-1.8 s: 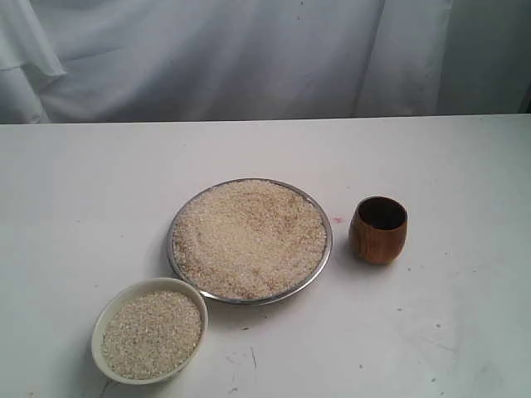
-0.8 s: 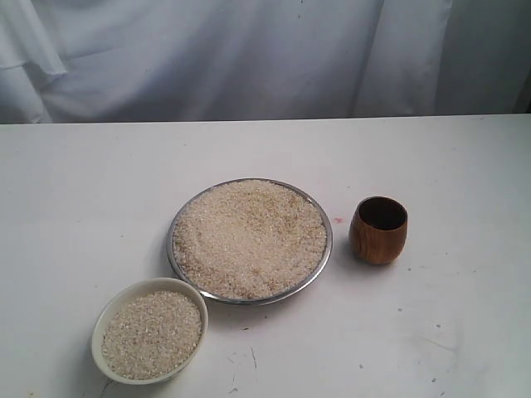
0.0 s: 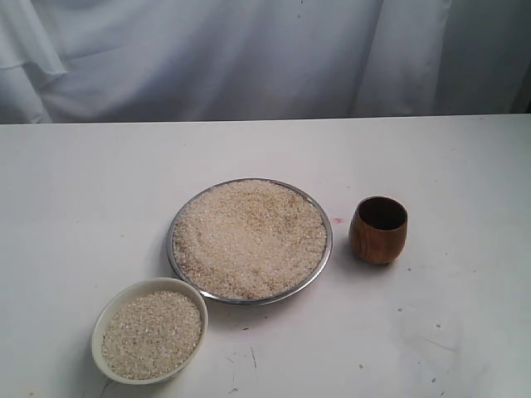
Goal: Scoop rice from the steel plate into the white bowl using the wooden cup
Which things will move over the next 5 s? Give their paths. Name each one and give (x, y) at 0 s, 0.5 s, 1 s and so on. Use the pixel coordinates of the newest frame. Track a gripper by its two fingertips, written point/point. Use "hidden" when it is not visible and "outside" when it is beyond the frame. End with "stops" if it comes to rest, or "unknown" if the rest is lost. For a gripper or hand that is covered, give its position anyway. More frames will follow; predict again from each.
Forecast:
robot's right gripper: outside (502, 98)/(502, 98) (470, 148)/(470, 148) (453, 152)/(453, 152) (447, 166)/(447, 166) (461, 207)/(461, 207) (412, 267)/(422, 260) (398, 268)/(442, 245) (374, 268)/(412, 239) (356, 264)/(393, 236) (353, 254)/(391, 228)

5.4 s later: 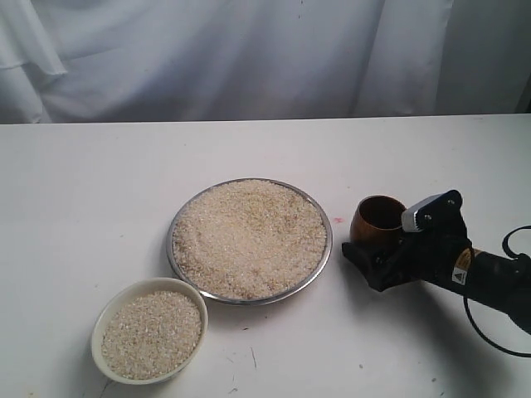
wooden cup: (378, 230) (379, 228) (379, 225) (379, 228) (380, 227) (373, 220) (364, 203) (352, 188) (320, 192) (299, 200) (293, 179)
robot's right gripper: (347, 249)/(386, 224) (348, 243)/(383, 222) (348, 239)/(383, 219) (347, 242)/(387, 223) (348, 234)/(388, 216) (344, 233)/(379, 217) (354, 206)/(395, 184) (346, 219)/(378, 176) (320, 227)/(348, 179) (297, 235)/(326, 187) (301, 213)/(318, 159)

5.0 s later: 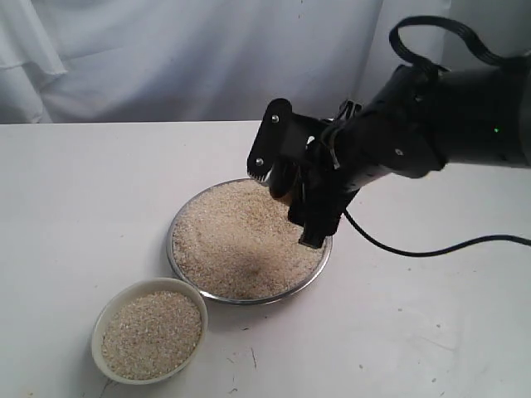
wooden cup: (293, 179) (308, 171) (315, 172) (310, 169) (306, 169) (297, 165) (283, 159) (277, 165) (279, 170) (276, 181) (263, 195)
robot's right gripper: (301, 213)/(318, 159) (324, 202)/(325, 148) (316, 199)/(308, 147) (320, 180)/(307, 129) (330, 187)/(311, 141) (311, 181)/(280, 141) (299, 170)/(263, 136) (295, 167)/(259, 135) (299, 184)/(263, 155) (304, 190)/(266, 163) (286, 216)/(250, 186)

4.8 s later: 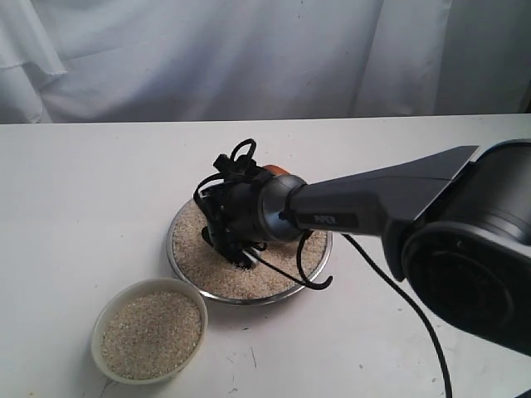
wooden cup: (267, 192) (257, 201) (257, 204) (257, 210) (255, 214) (251, 217) (246, 220) (244, 220) (242, 220) (239, 220) (237, 221)
robot's right gripper: (291, 207)/(254, 178) (287, 216)/(250, 186) (287, 217)/(253, 185) (285, 222)/(254, 187) (278, 227)/(247, 192) (272, 234)/(244, 196) (261, 240)/(234, 200) (253, 243)/(230, 201) (252, 247)/(234, 204) (244, 252)/(229, 207) (243, 255)/(237, 210)

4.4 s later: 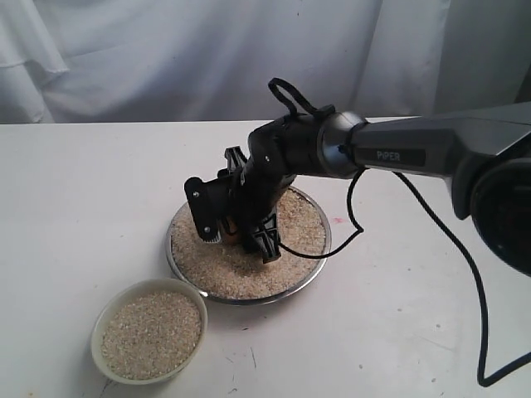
wooden cup: (239, 220) (237, 221) (236, 221) (234, 222) (227, 210) (219, 198) (211, 185) (199, 166) (186, 148) (177, 136) (181, 150)
robot's right gripper: (245, 252)/(229, 207) (244, 254)/(237, 209) (239, 256)/(236, 212) (232, 258)/(231, 215) (239, 248)/(238, 207) (240, 235)/(237, 196) (178, 208)/(183, 163) (154, 179)/(167, 136) (152, 166)/(171, 127) (160, 166)/(186, 129) (170, 188)/(198, 146)

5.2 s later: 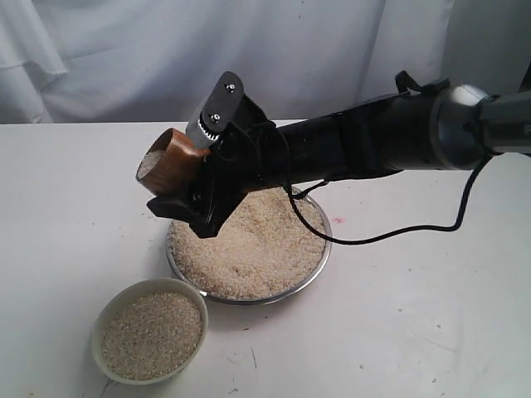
wooden cup: (168, 163) (167, 206) (165, 248) (167, 280) (169, 290) (177, 284) (182, 280) (178, 279) (177, 275) (173, 276) (168, 277)
robot's right gripper: (155, 208)/(181, 161) (165, 275)/(182, 216) (164, 308)/(170, 240) (169, 323)/(168, 253) (177, 327)/(170, 258) (188, 316)/(178, 249) (196, 313)/(182, 248) (195, 311)/(176, 247) (194, 309)/(170, 247) (192, 304)/(164, 244) (193, 300)/(161, 243)

